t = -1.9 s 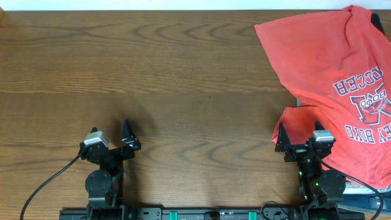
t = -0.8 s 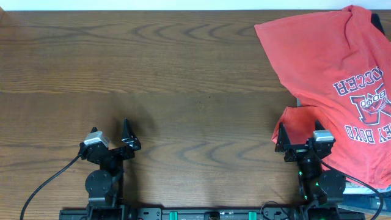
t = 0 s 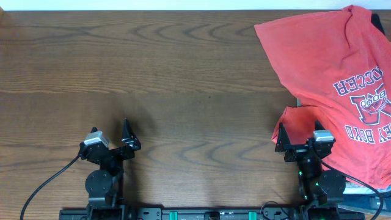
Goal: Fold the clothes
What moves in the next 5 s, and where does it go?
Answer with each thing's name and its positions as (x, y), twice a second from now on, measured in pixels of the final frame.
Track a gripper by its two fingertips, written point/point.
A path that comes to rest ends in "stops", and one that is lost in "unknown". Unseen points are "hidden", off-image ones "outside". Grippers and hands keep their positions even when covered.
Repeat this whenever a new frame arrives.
red printed t-shirt: (341, 90) (341, 90) (341, 90) (341, 90) (341, 89) (339, 87) (329, 81) (315, 81) (292, 90) (287, 92) (282, 92)
robot's left gripper: (97, 129)/(127, 122) (100, 129)/(129, 122) (108, 132)/(137, 124) (109, 133)/(139, 121) (112, 136)/(141, 125) (112, 136)/(141, 125) (113, 136)/(142, 125) (114, 136)/(142, 125) (116, 137)/(143, 123) (151, 140)/(174, 125) (196, 143)/(212, 134)
robot's right gripper: (281, 124)/(314, 121) (280, 124)/(312, 122) (280, 121)/(312, 120) (275, 114)/(304, 112) (275, 126)/(297, 127) (284, 134)/(285, 134) (283, 98)/(283, 98) (192, 112)/(192, 112) (187, 111)/(214, 97) (245, 97)/(276, 95) (263, 101)/(295, 103)

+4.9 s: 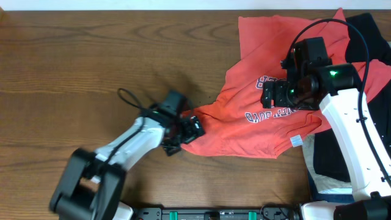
red printed t-shirt: (287, 92) (263, 92) (211, 93) (171, 94) (171, 94) (169, 95) (167, 96) (167, 96) (167, 96) (166, 96) (159, 96)
robot's left gripper: (184, 148)/(207, 134) (187, 135)/(188, 134) (64, 104)/(73, 85) (125, 138)/(143, 116) (174, 141)/(184, 134) (128, 142)/(128, 142) (108, 124)/(110, 121) (170, 148)/(190, 132) (212, 152)/(227, 139) (206, 139)/(207, 139) (123, 152)/(123, 152)
robot's right gripper: (262, 99)/(294, 102) (269, 106)/(302, 108) (271, 106)/(304, 107) (271, 105)/(304, 107) (271, 105)/(304, 107) (272, 106)/(304, 107) (271, 105)/(304, 107) (271, 106)/(304, 108) (272, 108)/(305, 110) (272, 108)/(305, 110) (270, 102)/(302, 104)

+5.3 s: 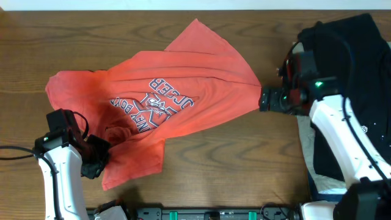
red printed t-shirt: (150, 98) (150, 98) (150, 98) (150, 99) (150, 99) (160, 97) (181, 89) (202, 82) (194, 86) (197, 34) (177, 28)
robot's left gripper: (108, 161)/(108, 160) (108, 161)/(109, 161) (108, 161)/(109, 161) (93, 169)/(93, 168) (93, 170)/(94, 169) (117, 154)/(117, 153) (92, 77)/(92, 77) (47, 47)/(48, 46) (84, 25)/(84, 24) outside (73, 17)/(74, 17)
robot's right gripper: (260, 102)/(287, 105) (250, 107)/(267, 112) (243, 94)/(252, 98) (254, 94)/(261, 99) (258, 102)/(258, 102) (267, 125)/(267, 125) (305, 70)/(305, 70) (341, 38)/(341, 38) (306, 28)/(306, 28) outside (325, 14)/(325, 14)

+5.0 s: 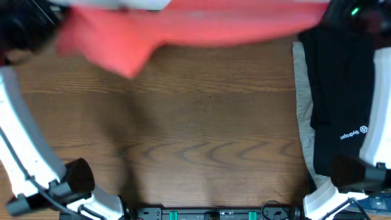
red printed t-shirt: (177, 28) (200, 78) (190, 93) (186, 87) (184, 86) (183, 86) (183, 87) (183, 96) (182, 106) (181, 114) (181, 114)
robot's left gripper: (73, 17)/(74, 17) (102, 117)/(103, 117) (80, 149)/(81, 148) (75, 120)/(76, 120) (90, 99)/(103, 87) (87, 126)/(106, 111) (101, 136)/(106, 132) (94, 156)/(94, 155) (80, 144)/(100, 127) (94, 79)/(120, 70) (113, 66)/(136, 61)
robot's right gripper: (325, 14)/(325, 14) (293, 103)/(293, 103) (290, 143)/(290, 143) (288, 108)/(288, 108) (272, 82)/(286, 86) (278, 110)/(290, 113) (281, 120)/(281, 120) (283, 151)/(283, 151) (278, 130)/(294, 136) (277, 112)/(298, 119) (275, 109)/(295, 116)

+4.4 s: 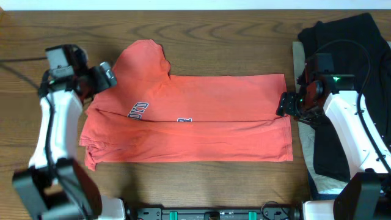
red printed t-shirt: (181, 114) (181, 114) (181, 114) (181, 114) (182, 115) (184, 119) (184, 129) (185, 135) stops
robot's left gripper: (88, 87)/(114, 75) (110, 63)/(134, 58) (115, 61)/(136, 57) (131, 62)/(132, 62) (129, 66)/(130, 66) (130, 86)/(131, 86) (105, 100)/(106, 100) (103, 129)/(103, 129) (86, 144)/(108, 134) (90, 131)/(110, 120) (103, 123)/(125, 111)
robot's right gripper: (278, 112)/(299, 119) (275, 111)/(295, 118) (267, 92)/(285, 97) (258, 76)/(275, 79) (265, 69)/(282, 74) (276, 76)/(276, 76) (286, 103)/(286, 103) (290, 124)/(290, 124) (283, 127)/(302, 131) (278, 128)/(297, 131) (274, 128)/(277, 129)

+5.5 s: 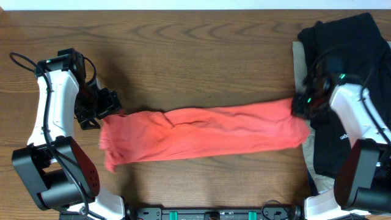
red printed t-shirt: (200, 131) (190, 131) (182, 133) (183, 133) (184, 133) (184, 131) (184, 129) (194, 128) (197, 128) stops
robot's left gripper: (101, 126)/(123, 115) (101, 126)/(123, 115) (101, 127)/(123, 115) (96, 134)/(124, 121) (114, 148)/(134, 137) (115, 137)/(115, 136) (133, 112)/(134, 111) (208, 119)/(209, 119) (227, 122)/(234, 122) (178, 104)/(195, 99) (120, 100)/(140, 88)
robot's right gripper: (295, 115)/(295, 115) (258, 107)/(258, 107) (206, 116)/(225, 113) (232, 118)/(252, 116) (237, 116)/(258, 115) (257, 114)/(278, 115) (272, 111)/(294, 113) (272, 112)/(294, 113) (272, 112)/(294, 114) (249, 114)/(269, 114) (193, 129)/(209, 123)

